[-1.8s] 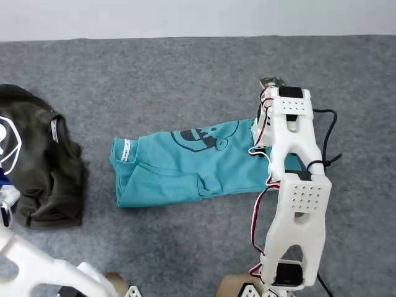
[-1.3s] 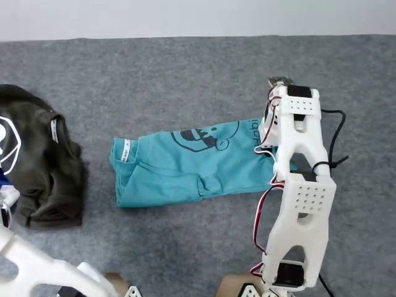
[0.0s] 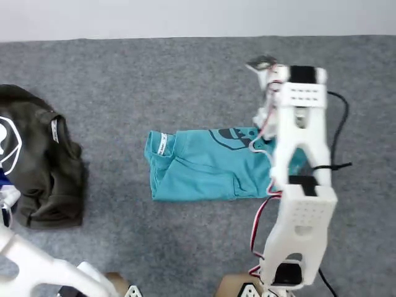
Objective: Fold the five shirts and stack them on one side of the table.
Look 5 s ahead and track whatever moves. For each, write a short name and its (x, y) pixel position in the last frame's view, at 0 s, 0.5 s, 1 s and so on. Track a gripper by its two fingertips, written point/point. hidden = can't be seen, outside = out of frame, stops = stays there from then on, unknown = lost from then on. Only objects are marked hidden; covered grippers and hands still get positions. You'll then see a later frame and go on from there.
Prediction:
teal printed shirt: (228, 163) (209, 163) (194, 163) (194, 164) (194, 164) (194, 164) (191, 169) (191, 170) (197, 169) stops
right gripper: (277, 132)/(282, 131) (218, 141)/(223, 139) (168, 151)/(173, 147) (162, 150)/(170, 143) (209, 148)/(216, 143) (179, 173)/(184, 168) (176, 164)/(181, 160) (191, 150)/(196, 147) (228, 144)/(233, 141) (214, 137)/(219, 134) (199, 144)/(204, 140)

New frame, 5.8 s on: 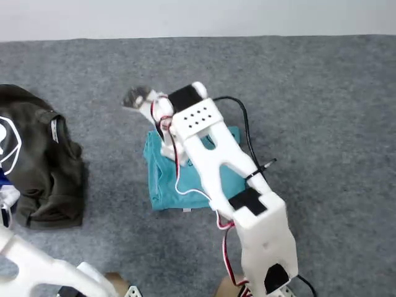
teal printed shirt: (196, 168) (196, 168) (196, 168) (193, 169) (191, 170) (191, 170) (191, 170) (191, 171) (192, 172) (228, 155) (231, 145)
right gripper: (181, 160)/(186, 156) (172, 176)/(176, 171) (163, 192)/(166, 187) (157, 194)/(161, 189) (160, 190)/(164, 185) (185, 171)/(195, 165) (201, 165)/(218, 157) (207, 167)/(220, 161) (210, 171)/(218, 168) (250, 147)/(256, 144) (255, 129)/(263, 124)

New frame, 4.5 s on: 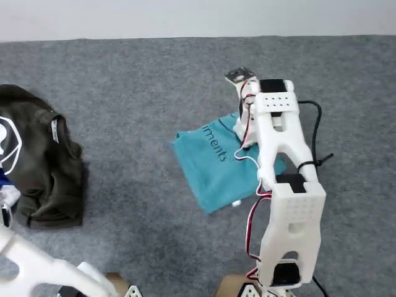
teal printed shirt: (228, 155) (231, 145) (231, 143) (231, 143) (234, 143) (248, 143) (262, 144) (294, 153) (354, 174) (374, 187) (376, 191)
right gripper: (250, 147)/(256, 144) (255, 129)/(263, 124) (252, 125)/(267, 120) (238, 136)/(262, 139) (233, 130)/(255, 141) (250, 132)/(266, 140) (266, 135)/(276, 139) (305, 145)/(310, 148) (375, 167)/(380, 171) outside (389, 173)/(395, 180)

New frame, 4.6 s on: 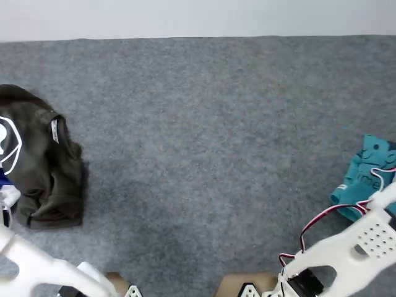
teal printed shirt: (376, 189) (376, 191) (376, 195) (376, 196) (376, 196) (376, 196) (376, 196) (368, 194) (355, 191) (346, 185) (345, 182)
right gripper: outside (389, 173)/(395, 180) (366, 168)/(380, 178) (348, 160)/(367, 171) (343, 163)/(364, 174) (346, 170)/(364, 179) (354, 174)/(364, 179) (351, 172)/(357, 175) (338, 167)/(344, 169) (324, 159)/(331, 161) (320, 149)/(331, 151)

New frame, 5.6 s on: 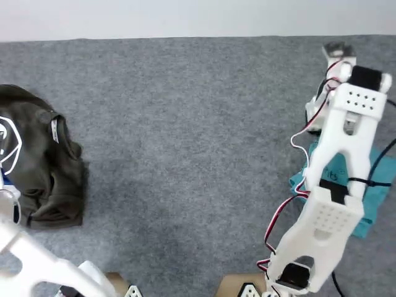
dark olive shirt: (36, 158) (36, 158) (36, 158) (36, 158) (36, 158) (36, 158) (36, 158) (36, 158) (36, 158) (39, 131) (104, 142)
left gripper: (1, 217)/(15, 215) (1, 217)/(15, 215) (1, 217)/(15, 215) (1, 217)/(15, 215) (1, 217)/(15, 215) (1, 217)/(15, 215) (4, 200)/(20, 201) (8, 174)/(28, 178) (16, 152)/(27, 156) (22, 116)/(28, 118) (78, 123)/(83, 125)
right gripper: (314, 133)/(332, 135) (315, 144)/(333, 146) (316, 155)/(333, 156) (320, 152)/(336, 154) (323, 148)/(340, 151) (316, 162)/(332, 165) (299, 173)/(315, 174) (278, 180)/(292, 177) (274, 181)/(287, 178) stops

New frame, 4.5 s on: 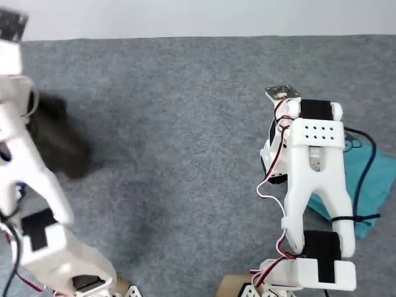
dark olive shirt: (39, 131) (104, 142) (141, 151) (134, 155) (134, 155) (134, 155) (133, 153) (128, 149) (123, 150) stops
left gripper: (22, 116)/(28, 118) (78, 123)/(83, 125) (95, 126)/(107, 130) (56, 126)/(85, 133) (100, 177)/(121, 188) (127, 200)/(136, 205) (116, 191)/(121, 193) (68, 170)/(73, 173) (42, 185)/(47, 186) (38, 191)/(43, 193) (38, 194)/(43, 195)
right gripper: (274, 181)/(287, 178) (274, 181)/(287, 178) (274, 181)/(287, 178) (274, 182)/(287, 178) (274, 182)/(287, 178) (274, 182)/(287, 178) (274, 182)/(287, 178) (247, 183)/(260, 177) (188, 181)/(199, 172) (160, 183)/(170, 172) (142, 185)/(152, 173)

